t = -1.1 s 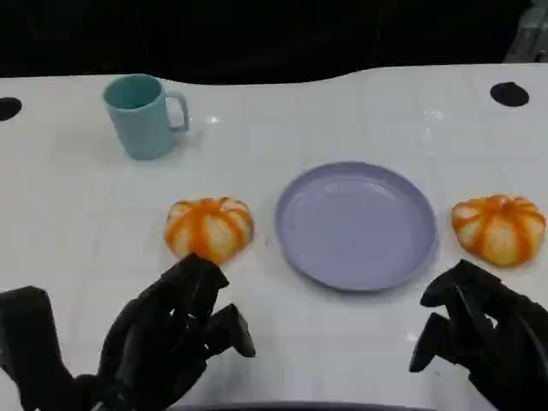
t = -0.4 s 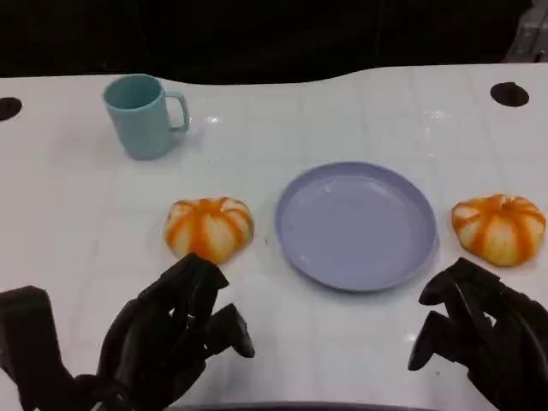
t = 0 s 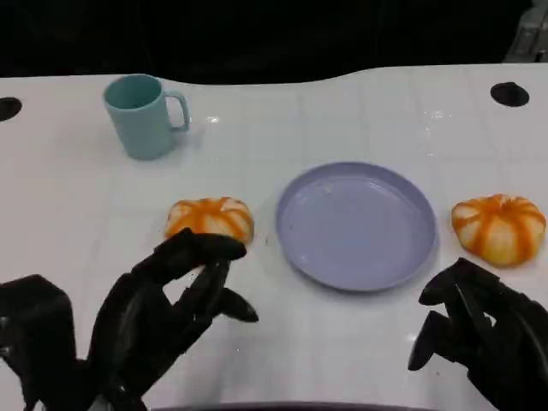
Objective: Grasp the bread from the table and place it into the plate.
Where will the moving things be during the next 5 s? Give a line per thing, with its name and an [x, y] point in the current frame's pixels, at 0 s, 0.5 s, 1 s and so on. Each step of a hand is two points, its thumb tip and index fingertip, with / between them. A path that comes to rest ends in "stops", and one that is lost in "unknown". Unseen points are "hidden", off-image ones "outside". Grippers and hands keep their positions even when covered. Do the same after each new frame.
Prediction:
orange striped bread roll: [209, 230] [209, 230] [209, 230] [209, 230] [209, 230] [209, 230] [208, 229] [206, 223] [206, 214] [238, 170] [291, 156]
left robot hand: [256, 319]/[243, 251] [251, 307]/[255, 218] [223, 301]/[256, 199] [216, 280]/[249, 199] [216, 266]/[247, 201] [217, 259]/[249, 203] [218, 256]/[247, 205] [218, 250]/[246, 206] [222, 241]/[248, 199] [253, 205]/[277, 161] [303, 193]/[332, 148]

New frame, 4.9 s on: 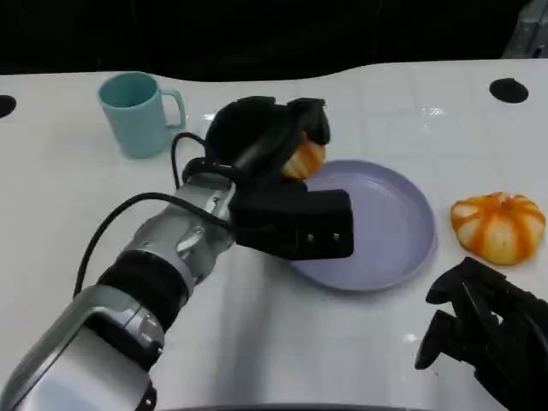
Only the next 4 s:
orange striped bread roll: [283, 151] [324, 177] [345, 203] [358, 229] [360, 248] stops
left robot hand: [295, 187]/[324, 141] [334, 213]/[367, 174] [352, 235]/[385, 200] [369, 237]/[398, 194] [375, 222]/[394, 170] [369, 209]/[372, 149] [330, 260]/[323, 195] [291, 310]/[275, 241] [259, 351]/[235, 278]

